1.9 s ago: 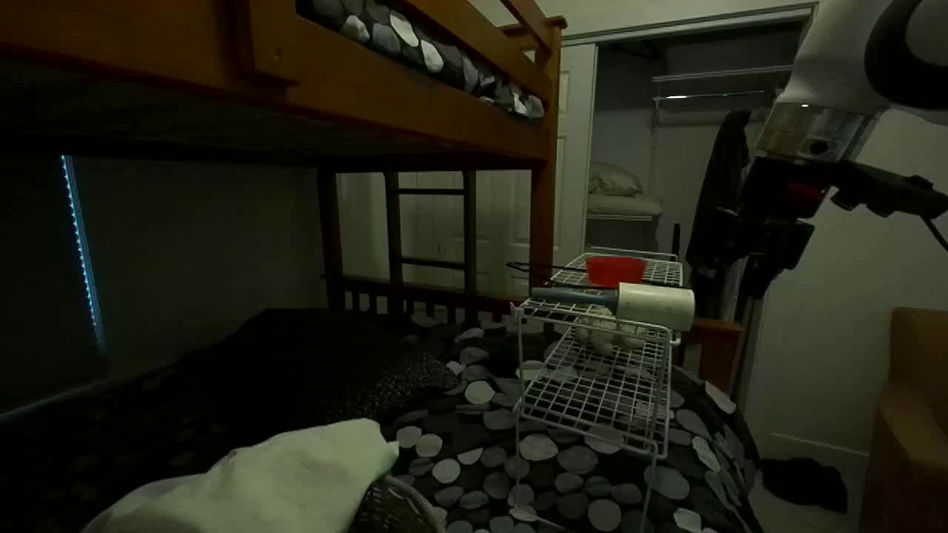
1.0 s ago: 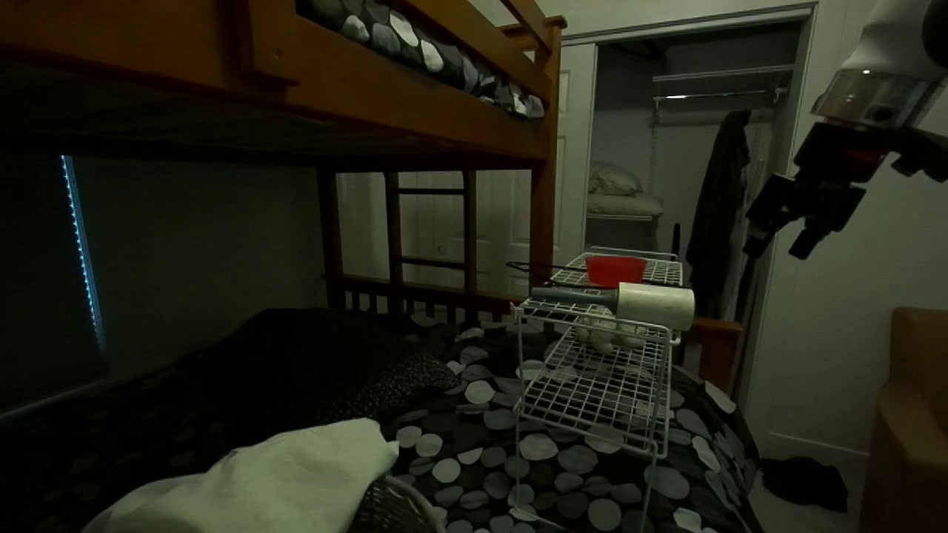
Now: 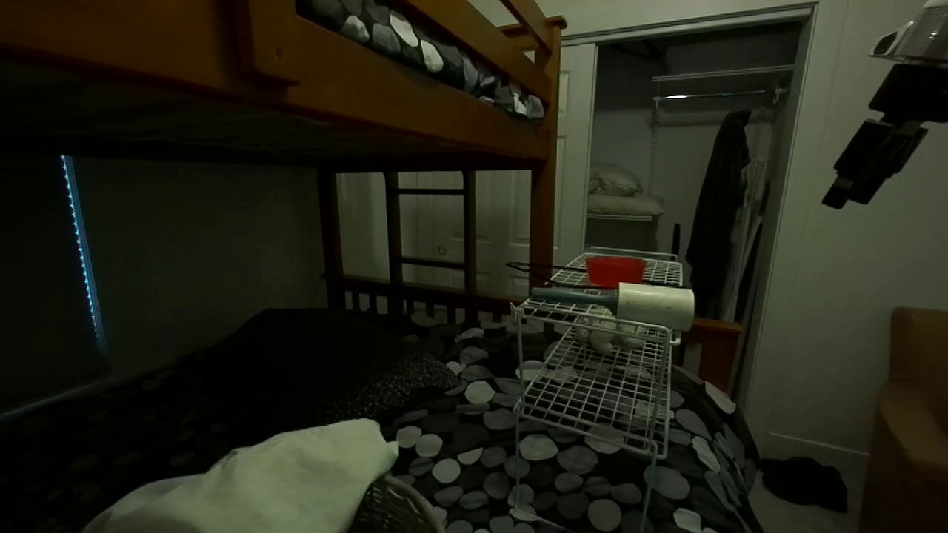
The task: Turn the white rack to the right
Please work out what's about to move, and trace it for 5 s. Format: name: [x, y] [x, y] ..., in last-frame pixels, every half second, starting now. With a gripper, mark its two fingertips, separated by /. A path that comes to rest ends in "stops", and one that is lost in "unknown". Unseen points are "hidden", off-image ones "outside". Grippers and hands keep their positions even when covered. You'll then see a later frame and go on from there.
gripper: [856, 203]/[832, 209] [855, 202]/[831, 207] [787, 221]/[777, 225] [698, 226]/[693, 233] [667, 224]/[658, 232] [646, 234]/[638, 244] [631, 250]/[624, 262] [619, 256]/[614, 269] [623, 258]/[619, 272] [624, 258]/[616, 272] [635, 256]/[625, 268]

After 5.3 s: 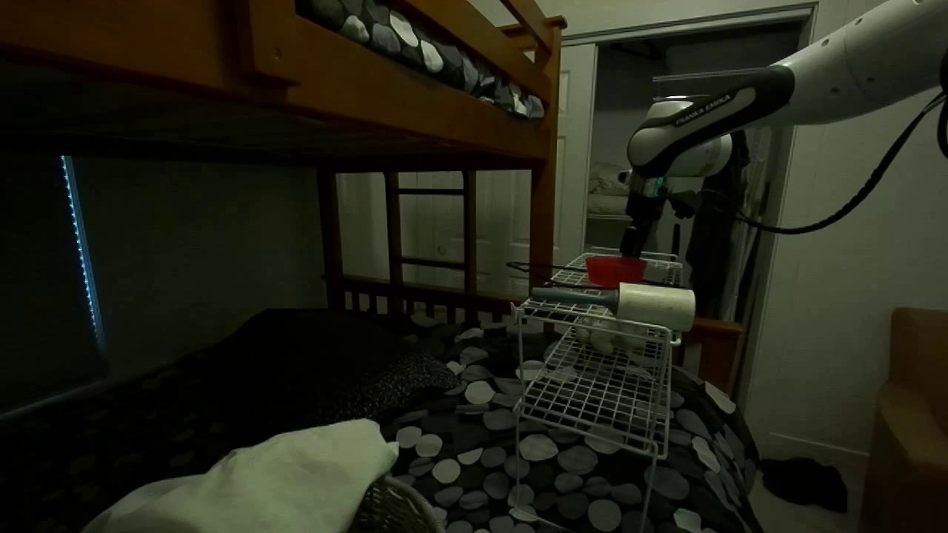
white wire rack: [603, 372] [601, 372] [600, 372] [601, 372] [612, 375] [610, 375] [610, 375] [609, 374] [608, 371] [614, 374] [623, 379]
black clothes hanger: [581, 275] [579, 276] [577, 276] [578, 277] [588, 277] [587, 277] [586, 277] [585, 276] [588, 274] [597, 280] [607, 284]
white plush toy: [609, 330] [608, 330] [608, 330] [609, 330] [615, 332] [613, 332] [613, 332] [614, 331] [625, 330] [638, 337] [644, 343]
gripper: [635, 258]/[625, 270] [629, 261]/[618, 273] [634, 267]/[622, 278] [624, 266]/[616, 278] [634, 271]/[632, 278] [632, 270]/[628, 282] [631, 275]/[628, 283] [630, 275]/[627, 282] [644, 268]/[638, 272] [637, 255]/[622, 257] [639, 244]/[617, 252]

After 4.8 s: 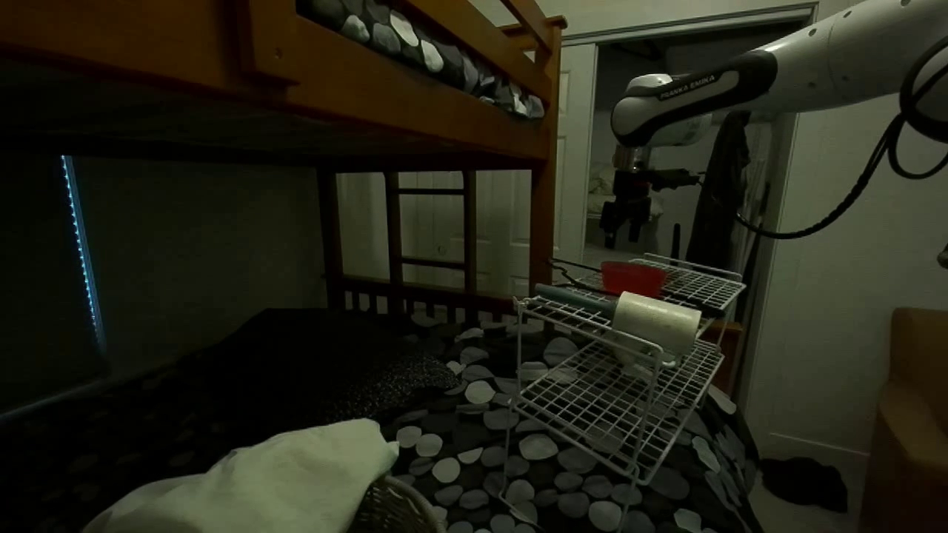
gripper: [633, 242]/[612, 248] [650, 257]/[632, 264] [663, 250]/[649, 259] [662, 253]/[646, 262] [663, 259]/[647, 269] [666, 274]/[649, 284] [663, 277]/[646, 287] [663, 280]/[648, 289] [669, 288]/[655, 297] [661, 290]/[648, 299] [655, 299]/[648, 304]

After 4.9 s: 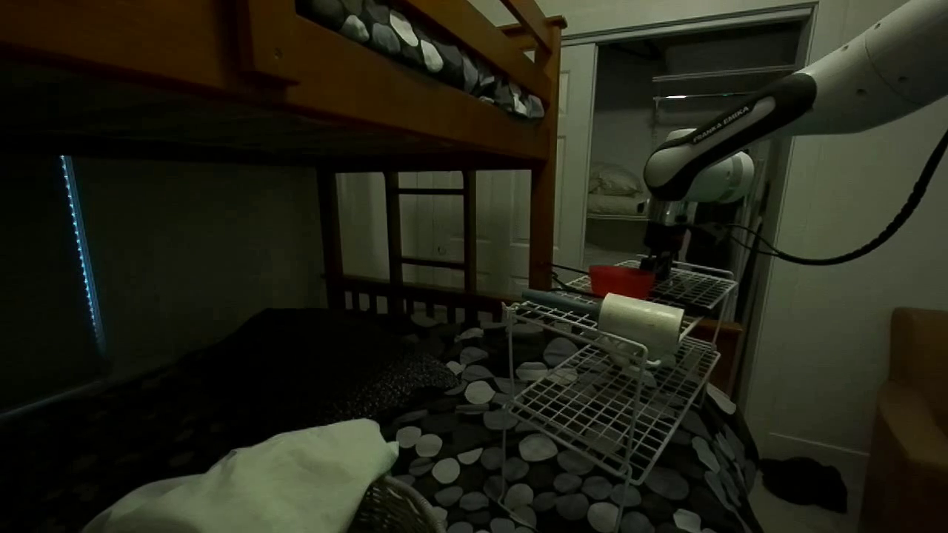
white wire rack: [618, 379] [620, 377] [615, 372] [600, 353] [605, 347] [609, 340] [611, 337] [632, 344] [630, 342] [621, 314] [606, 291]
red bowl: [622, 283] [628, 280] [622, 273] [607, 253] [605, 250] [602, 247] [591, 247] [590, 251] [586, 254] [590, 229] [587, 206]
lint roller: [624, 320] [631, 316] [621, 303] [590, 270] [574, 261] [558, 253] [534, 249] [523, 249] [525, 244] [518, 221] [505, 205]
black clothes hanger: [600, 286] [604, 284] [602, 278] [604, 262] [605, 260] [605, 258] [597, 258] [595, 263] [592, 265] [588, 239] [579, 218]
white plush toy: [640, 346] [643, 343] [639, 340] [630, 327] [640, 326] [649, 326] [646, 327] [664, 335] [660, 336] [652, 310] [639, 287]
gripper: [654, 298]/[645, 305] [658, 298]/[652, 301] [655, 294]/[648, 296] [647, 282]/[638, 282] [658, 289]/[646, 289] [664, 280]/[650, 279] [658, 282]/[642, 281] [670, 285]/[649, 283] [664, 291]/[643, 289] [666, 260]/[645, 257] [646, 240]/[626, 236]

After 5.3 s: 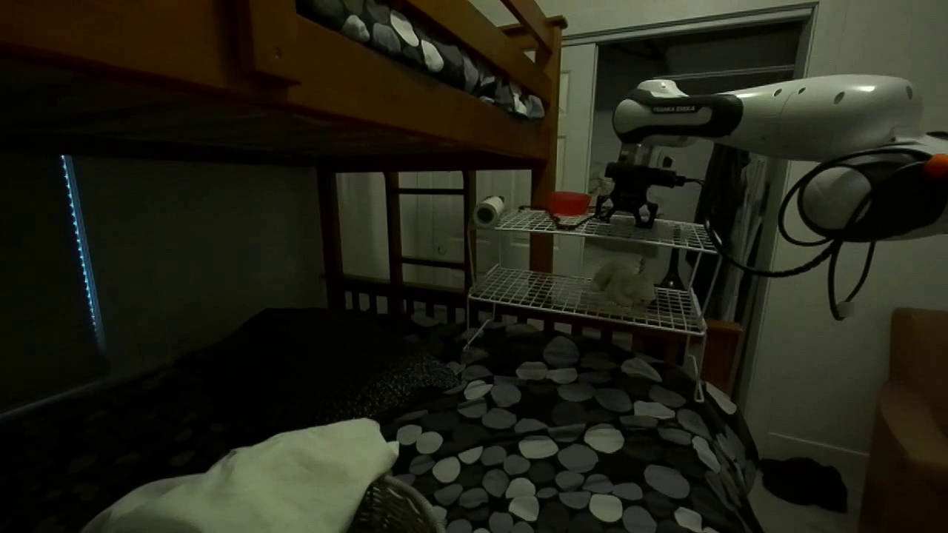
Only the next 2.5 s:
white wire rack: [588, 292] [584, 307] [582, 316] [580, 324] stops
red bowl: [569, 204] [562, 220] [560, 232] [558, 243] stops
lint roller: [490, 210] [485, 230] [483, 240] [481, 249] stops
black clothes hanger: [563, 219] [556, 236] [555, 247] [554, 257] stops
white plush toy: [624, 283] [617, 298] [615, 310] [613, 321] stops
gripper: [629, 242]/[610, 238] [623, 257]/[605, 254] [622, 261]/[603, 258] [619, 280]/[600, 277] [614, 274]/[592, 267] [620, 242]/[587, 230]

